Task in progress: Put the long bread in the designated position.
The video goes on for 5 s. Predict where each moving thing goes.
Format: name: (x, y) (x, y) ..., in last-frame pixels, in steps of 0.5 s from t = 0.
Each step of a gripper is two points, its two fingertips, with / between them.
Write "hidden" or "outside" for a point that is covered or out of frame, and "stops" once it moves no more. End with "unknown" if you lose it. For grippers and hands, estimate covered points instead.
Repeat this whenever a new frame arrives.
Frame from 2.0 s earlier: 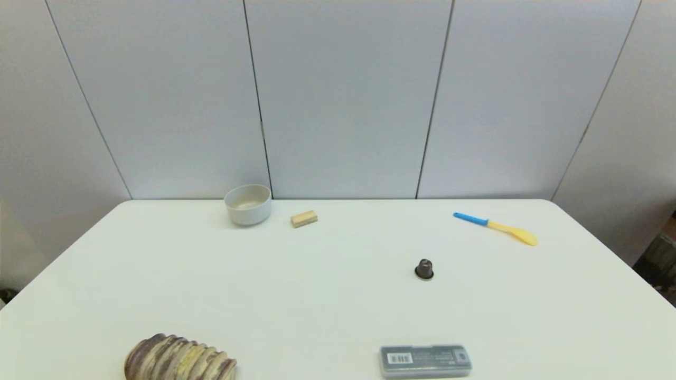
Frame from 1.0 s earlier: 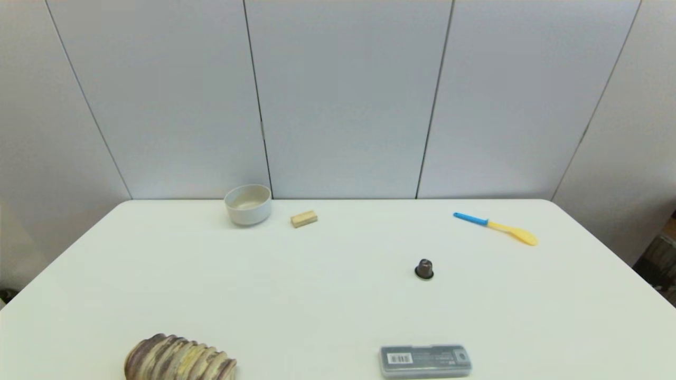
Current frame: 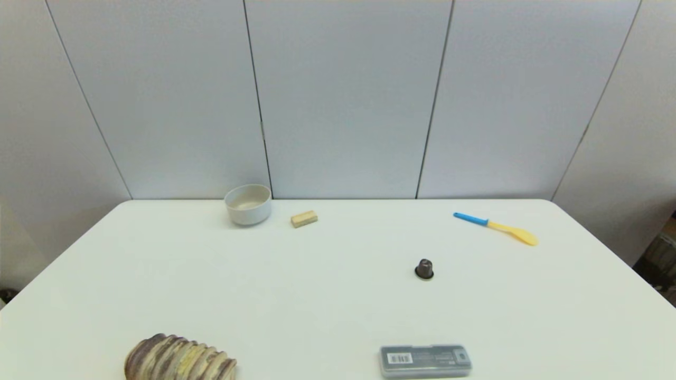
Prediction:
striped long bread: (181, 365) (181, 365) (181, 365) (181, 365) (181, 365) (181, 365) (181, 365) (181, 365) (181, 364) (186, 342) (211, 277)
robot's left gripper: outside outside/(67, 86) (154, 106)/(180, 156) (174, 192)/(165, 254) (185, 260)/(148, 334) (188, 303)/(143, 379) (189, 324)/outside (203, 326)/outside (192, 352)/outside (187, 339)/(184, 345) (212, 268)/(210, 274)

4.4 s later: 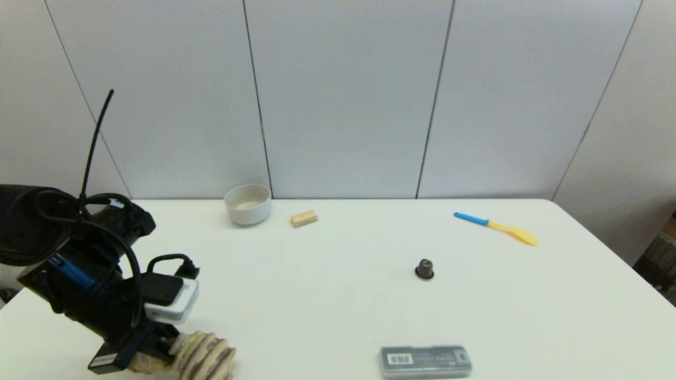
striped long bread: (182, 356) (204, 288) (240, 234) (238, 238) (236, 241) stops
robot's left gripper: (185, 350)/(182, 357) (204, 284)/(203, 290) (237, 232)/(236, 236) (237, 231)/(237, 235) (234, 228)/(234, 252) (222, 216)/(222, 250) (173, 210)/(176, 253) (101, 218)/(126, 264) (103, 234)/(159, 242) (60, 188)/(124, 178) outside/(1, 193)

